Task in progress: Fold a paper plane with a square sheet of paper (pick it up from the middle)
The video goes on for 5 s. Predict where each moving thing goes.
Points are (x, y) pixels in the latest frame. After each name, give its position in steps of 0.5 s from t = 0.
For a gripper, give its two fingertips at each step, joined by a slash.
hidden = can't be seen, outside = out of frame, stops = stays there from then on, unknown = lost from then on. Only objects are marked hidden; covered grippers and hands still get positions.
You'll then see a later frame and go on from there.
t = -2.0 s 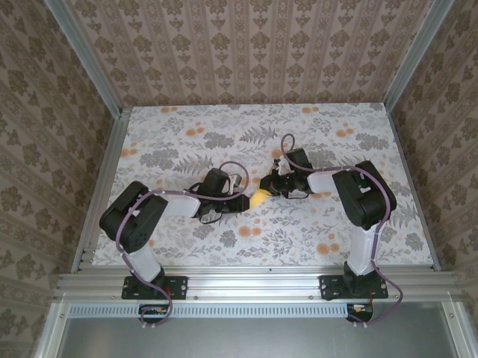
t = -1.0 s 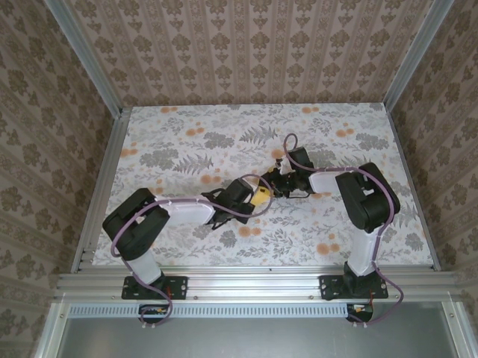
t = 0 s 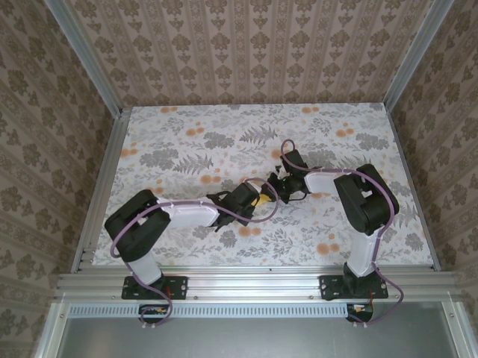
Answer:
robot's left gripper: (243, 206)/(246, 208) (235, 198)/(246, 201) (241, 204)/(248, 203) (242, 206)/(247, 206) (246, 209)/(248, 209) (248, 209)/(250, 209) (248, 209)/(251, 209) (248, 209)/(251, 209) (249, 206)/(252, 206) (252, 213)/(254, 212) (252, 213)/(254, 212)
robot's right gripper: (260, 195)/(260, 196) (259, 194)/(259, 194) (252, 201)/(252, 201) stops

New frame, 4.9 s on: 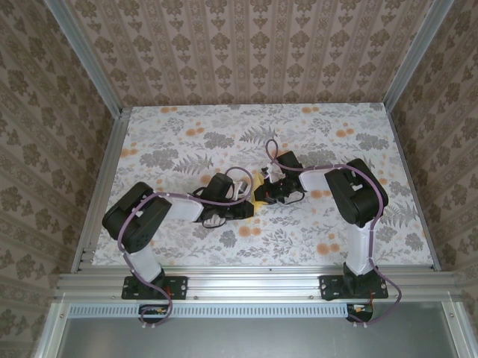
robot's left gripper: (252, 213)/(254, 212) (249, 212)/(251, 212) (250, 212)/(253, 213) (247, 216)/(250, 217) (247, 217)/(249, 218) (248, 218)/(249, 219) (247, 219)/(249, 220) (247, 220)/(248, 220) (244, 210)/(251, 212) stops

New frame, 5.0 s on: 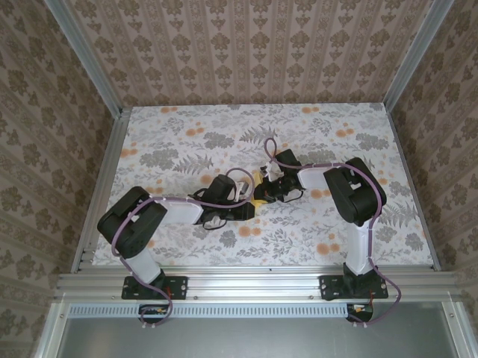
yellow folded paper: (258, 193) (258, 193) (258, 193) (258, 193) (258, 193) (258, 193) (258, 193) (260, 193) (264, 193) stops

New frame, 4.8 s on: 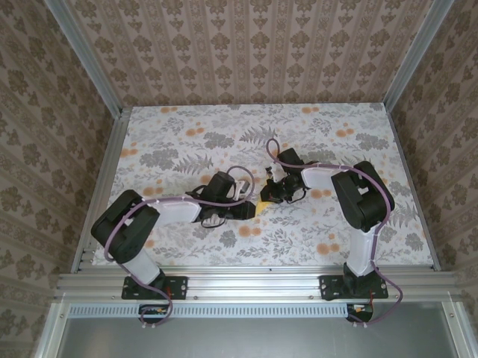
robot's left gripper: (250, 213)/(255, 213) (253, 212)/(257, 212) (255, 211)/(258, 210) (255, 212)/(258, 212) (254, 216)/(256, 216) (254, 218)/(254, 218) (251, 223)/(252, 223) (252, 211)/(252, 211) stops
robot's right gripper: (261, 201)/(262, 201) (261, 201)/(262, 201) (261, 201)/(262, 201) (260, 201)/(262, 201) (260, 201)/(262, 201) (260, 201)/(262, 201) (260, 201)/(262, 201) (260, 201)/(262, 201) (260, 200)/(261, 201) (258, 199)/(261, 200) (266, 184)/(269, 185)

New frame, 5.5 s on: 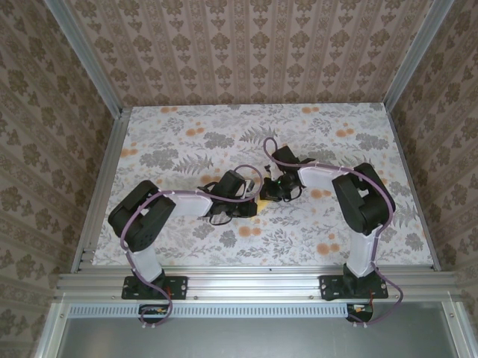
robot's right gripper: (261, 199)/(262, 199) (260, 200)/(261, 200) (260, 200)/(261, 200) (258, 194)/(260, 195) (253, 193)/(254, 194) (255, 194)/(256, 195) (259, 182)/(261, 182) (270, 164)/(271, 165) (264, 172)/(265, 172) (255, 198)/(255, 198) (253, 200)/(253, 200)

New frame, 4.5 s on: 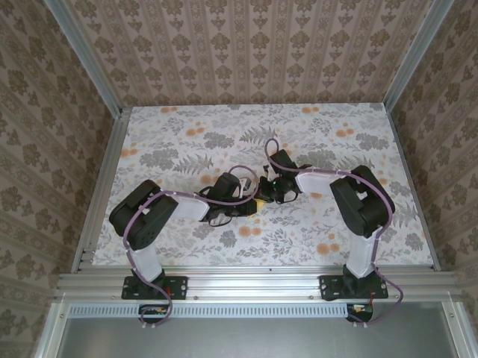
robot's left gripper: (256, 209)/(256, 209) (251, 212)/(252, 212) (248, 215)/(248, 215) (248, 215)/(248, 215) (247, 215)/(248, 215) (247, 215)/(248, 215) (247, 215)/(247, 215) (248, 209)/(248, 209) stops
robot's right gripper: (255, 198)/(255, 198) (253, 200)/(253, 200) (253, 199)/(253, 199) (252, 199)/(252, 199) (248, 206)/(248, 206) (250, 206)/(250, 206) (257, 191)/(257, 191) (251, 199)/(251, 199) (247, 203)/(248, 203) (248, 203)/(248, 203) (254, 191)/(254, 191)

